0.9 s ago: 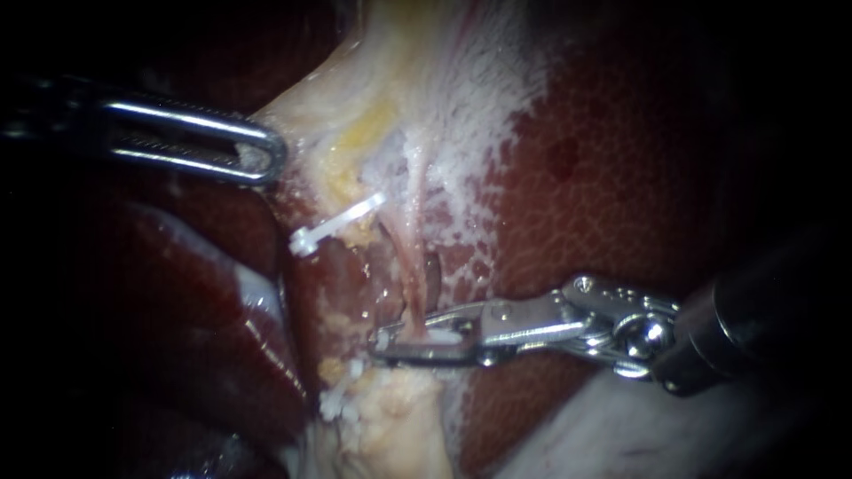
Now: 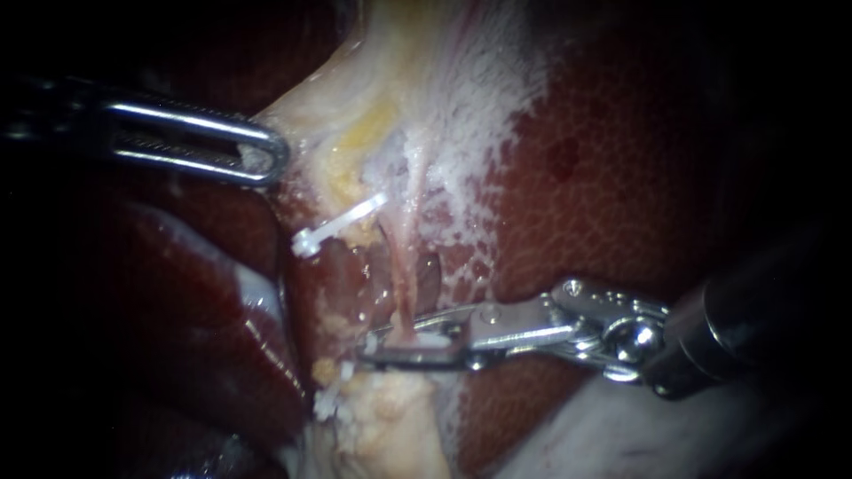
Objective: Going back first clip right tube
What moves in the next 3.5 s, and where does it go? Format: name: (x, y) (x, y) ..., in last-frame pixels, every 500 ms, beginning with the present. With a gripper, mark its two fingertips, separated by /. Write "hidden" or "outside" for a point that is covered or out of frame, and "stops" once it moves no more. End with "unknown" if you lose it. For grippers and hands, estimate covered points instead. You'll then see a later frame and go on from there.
white surgical clip: (407, 345) (410, 347) (412, 350) (414, 353) (416, 353) (419, 352) (424, 351) (426, 351)
pale gallbladder tissue: (373, 122) (374, 123) (375, 124) (375, 125) (377, 126) (383, 128) (395, 131) (403, 132)
left gripper: (285, 161)/(288, 150) (286, 164)/(289, 153) (288, 167)/(290, 157) (289, 170)/(292, 160) (291, 174)/(293, 164) (298, 182)/(301, 171) (327, 195)/(330, 185) (357, 205)/(359, 196)
right gripper: (369, 338)/(361, 358) (389, 327)/(385, 367) (409, 316)/(409, 376) (429, 305)/(433, 385) (484, 262)/(492, 350) (522, 237)/(531, 329) (531, 238)/(540, 331) (537, 239)/(546, 334)

